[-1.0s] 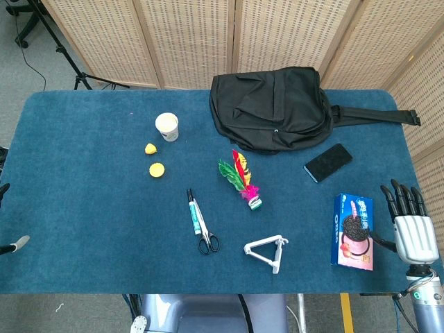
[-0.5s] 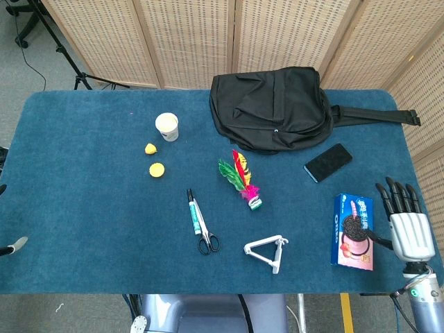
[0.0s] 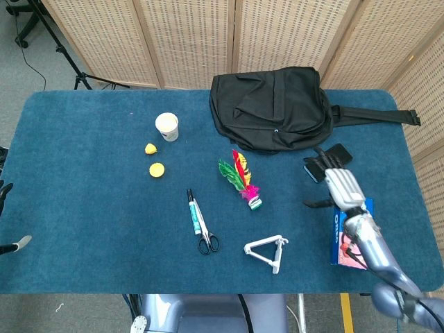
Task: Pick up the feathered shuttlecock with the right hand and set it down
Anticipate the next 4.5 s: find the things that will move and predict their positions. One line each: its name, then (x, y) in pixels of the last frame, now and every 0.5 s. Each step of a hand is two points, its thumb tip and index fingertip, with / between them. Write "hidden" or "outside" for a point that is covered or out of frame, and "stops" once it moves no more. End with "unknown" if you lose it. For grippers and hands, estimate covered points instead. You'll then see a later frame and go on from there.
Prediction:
colorful feathered shuttlecock: (242, 180) (242, 180) (242, 180) (241, 180) (240, 181) (238, 172) (242, 165) (254, 174) (258, 180) (257, 185)
right robot hand: (304, 203)/(305, 160) (253, 170)/(268, 137) (235, 168)/(245, 142) (234, 167)/(238, 152) (235, 171)/(236, 160) (237, 167)/(239, 155) (246, 164)/(251, 150) (260, 173)/(265, 158) (266, 184)/(271, 154) (266, 195)/(273, 143)

